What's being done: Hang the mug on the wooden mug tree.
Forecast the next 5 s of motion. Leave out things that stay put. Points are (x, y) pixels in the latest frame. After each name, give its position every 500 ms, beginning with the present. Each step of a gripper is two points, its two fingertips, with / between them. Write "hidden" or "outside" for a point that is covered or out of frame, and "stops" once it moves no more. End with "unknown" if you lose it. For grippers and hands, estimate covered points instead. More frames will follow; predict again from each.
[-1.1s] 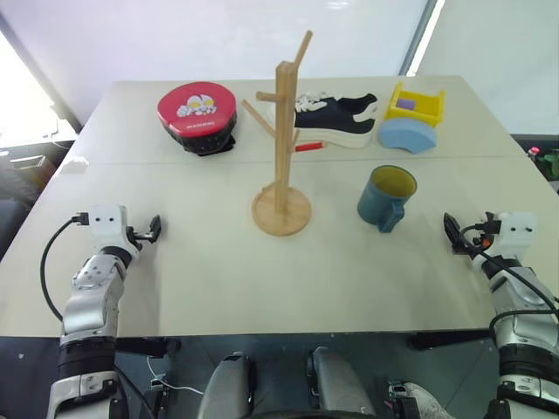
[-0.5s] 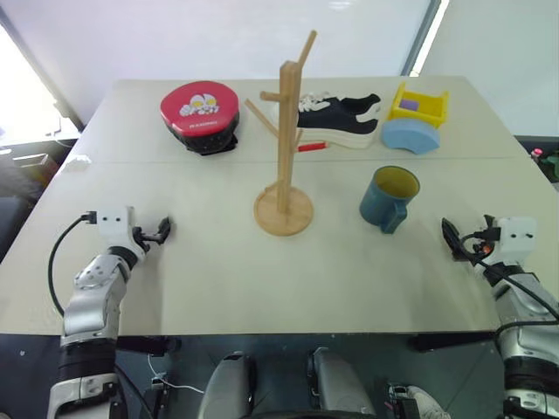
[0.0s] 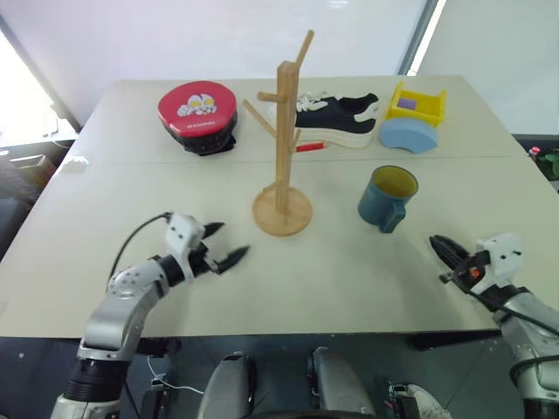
blue mug with yellow interior: (388, 198) (391, 198) (402, 197) (405, 198) (404, 198) (383, 210) (321, 204) (311, 180) (305, 176) (307, 180) (307, 182)
left gripper: (224, 223)/(250, 246) (279, 242)/(295, 281) (279, 244)/(297, 281) (281, 242)/(299, 279) (283, 239)/(301, 277) (276, 233)/(295, 270) (257, 220)/(276, 255) (231, 196)/(254, 228) (226, 188)/(248, 222) (226, 183)/(249, 217) (218, 182)/(243, 212)
right gripper: (430, 238)/(434, 235) (376, 229)/(379, 225) (405, 223)/(410, 220) (417, 217)/(427, 215) (417, 214)/(433, 211) (401, 204)/(408, 200) (346, 178)/(349, 173) (328, 152)/(332, 146) (327, 143)/(332, 133) (344, 139)/(356, 120) (371, 145)/(387, 123)

